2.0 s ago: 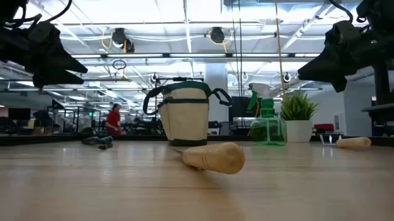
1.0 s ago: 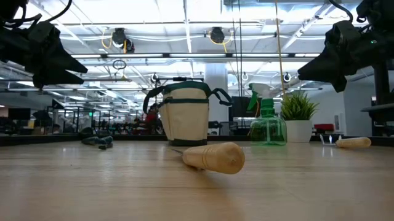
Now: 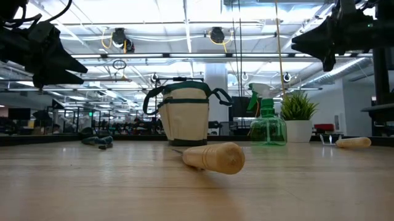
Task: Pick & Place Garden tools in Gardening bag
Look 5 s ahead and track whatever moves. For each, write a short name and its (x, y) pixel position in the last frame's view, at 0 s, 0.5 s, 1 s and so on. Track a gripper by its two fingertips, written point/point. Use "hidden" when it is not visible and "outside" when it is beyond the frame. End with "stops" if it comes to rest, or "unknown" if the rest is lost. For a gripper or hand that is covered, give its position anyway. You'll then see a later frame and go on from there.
green spray bottle: (267, 118) (267, 118) (267, 118) (267, 118) (267, 118) (267, 118) (267, 118) (267, 115) (264, 101) (256, 74) (241, 26)
robot's right gripper: (291, 41)/(290, 46) (267, 46)/(268, 48) (270, 53)/(271, 54) (262, 55)/(266, 59) (258, 68)/(266, 73) (260, 87)/(268, 89) (261, 94)/(271, 95) (262, 93)/(265, 93) (262, 90)/(264, 90) (262, 47)/(263, 48) (262, 0)/(262, 3)

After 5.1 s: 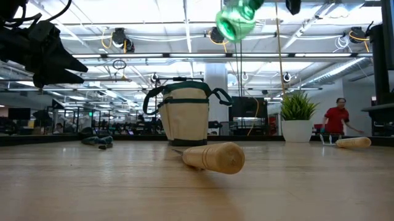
green spray bottle: (238, 16) hidden hidden hidden hidden hidden hidden (232, 34) (245, 53) (258, 62) (271, 71)
robot's right gripper: outside outside outside outside outside outside outside (253, 17)/(254, 20) (258, 42)/(261, 44) (270, 47)/(272, 48) (267, 48)/(269, 49)

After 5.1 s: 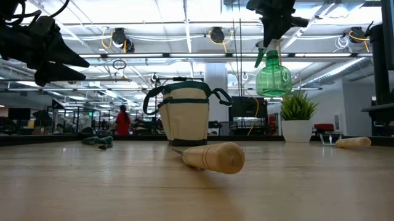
green spray bottle: (273, 72) (271, 70) (266, 66) (250, 67) (227, 74) (203, 80) (191, 90) (189, 101) (190, 107) (190, 112) (190, 112)
robot's right gripper: (267, 49)/(269, 49) (265, 47)/(266, 48) (260, 40)/(259, 41) (231, 18)/(232, 20) (208, 19)/(210, 21) (197, 47)/(198, 49) (193, 70)/(194, 71) (193, 74)/(194, 75) (191, 73)/(193, 74) (187, 65)/(191, 66) (195, 34)/(198, 36)

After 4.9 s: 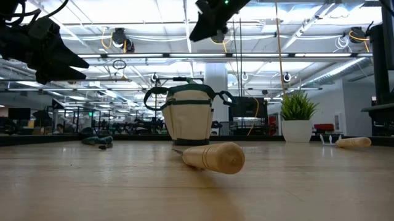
robot's left gripper: (87, 77)/(90, 67) (89, 72)/(92, 62) (90, 72)/(92, 64) (90, 72)/(92, 63) (97, 75)/(99, 67) (105, 69)/(111, 61) (97, 77)/(111, 67) (80, 97)/(101, 93) (87, 104)/(108, 101) (76, 117)/(100, 117) (77, 119)/(100, 119)
robot's right gripper: (191, 38)/(194, 39) (216, 19)/(216, 19) (225, 14)/(225, 15) (247, 23)/(248, 24) (275, 20)/(275, 21) (289, 27)/(289, 27) (298, 29)/(297, 30) (300, 30)/(300, 30) (300, 30)/(300, 30) (302, 35)/(302, 35) (302, 36)/(302, 36)

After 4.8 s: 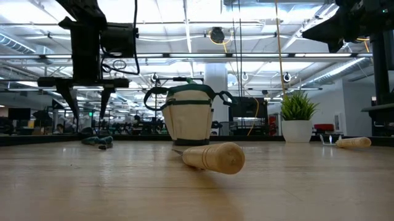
dark green pruning shears: (97, 141) (97, 141) (96, 141) (96, 141) (95, 141) (92, 141) (80, 139) (78, 126) (88, 95) (109, 51) (131, 14)
robot's left gripper: (77, 118)/(100, 118) (75, 126)/(97, 128) (65, 141)/(89, 144) (65, 143)/(88, 146) (74, 148)/(90, 149) (80, 148)/(85, 148) (77, 146)/(82, 146) (73, 130)/(78, 131) (83, 105)/(88, 104) (108, 59)/(111, 57) (138, 14)/(139, 10)
robot's right gripper: (302, 36)/(302, 36) (302, 36)/(302, 36) (302, 36)/(302, 36) (302, 36)/(302, 36) (302, 36)/(302, 36) (302, 35)/(302, 35) (302, 35)/(302, 35) (302, 34)/(302, 35) (301, 25)/(301, 25) stops

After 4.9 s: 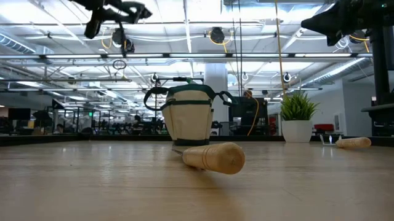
dark green pruning shears: (131, 14) hidden hidden hidden hidden hidden hidden (140, 1) (144, 5) (138, 11) (136, 11)
robot's left gripper: (135, 22)/(137, 18) outside outside outside outside outside outside outside outside (135, 11)/(137, 12) (135, 6)/(137, 8)

